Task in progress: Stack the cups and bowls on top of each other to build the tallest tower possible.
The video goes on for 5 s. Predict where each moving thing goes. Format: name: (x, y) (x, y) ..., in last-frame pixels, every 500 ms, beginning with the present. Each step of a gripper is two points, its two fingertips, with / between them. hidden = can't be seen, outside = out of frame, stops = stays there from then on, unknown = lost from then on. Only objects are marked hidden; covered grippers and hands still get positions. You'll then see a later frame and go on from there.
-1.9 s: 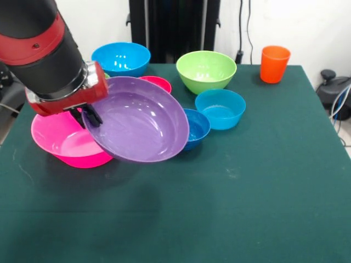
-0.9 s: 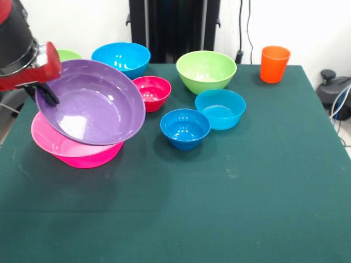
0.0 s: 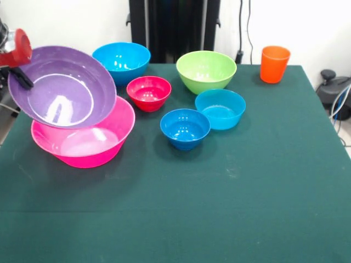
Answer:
purple bowl: (62, 87) (60, 70) (67, 69) (73, 74) (78, 82) (87, 96) (96, 102) (92, 109) (87, 117) (82, 123) (83, 124)
gripper: (28, 86)/(28, 86) (29, 70)/(29, 70) (40, 73)/(40, 73) (45, 79)/(45, 79) (49, 89)/(49, 89) (59, 102)/(59, 102) (68, 107)/(68, 107) (64, 115)/(64, 115) (58, 124)/(58, 124) (69, 127)/(52, 131) (70, 127)/(52, 131)

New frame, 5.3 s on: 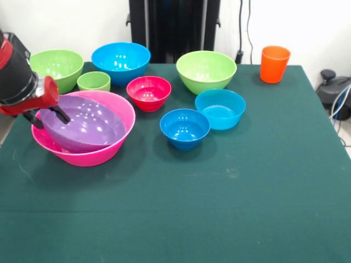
gripper: (62, 116)/(43, 120) (49, 96)/(27, 99) (39, 77)/(13, 80) (50, 68)/(25, 71) (66, 76)/(59, 77) (73, 90)/(73, 90) (78, 104)/(78, 104) (71, 113)/(71, 113) (63, 114)/(63, 114) (69, 122)/(69, 122) (81, 131)/(81, 131)

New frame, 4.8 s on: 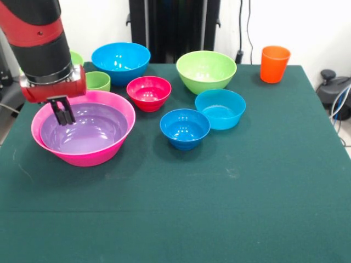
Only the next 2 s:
gripper: (71, 124)/(71, 124) (83, 132)/(83, 132) (95, 136)/(95, 136) (100, 137)/(100, 137) (103, 139)/(103, 139)

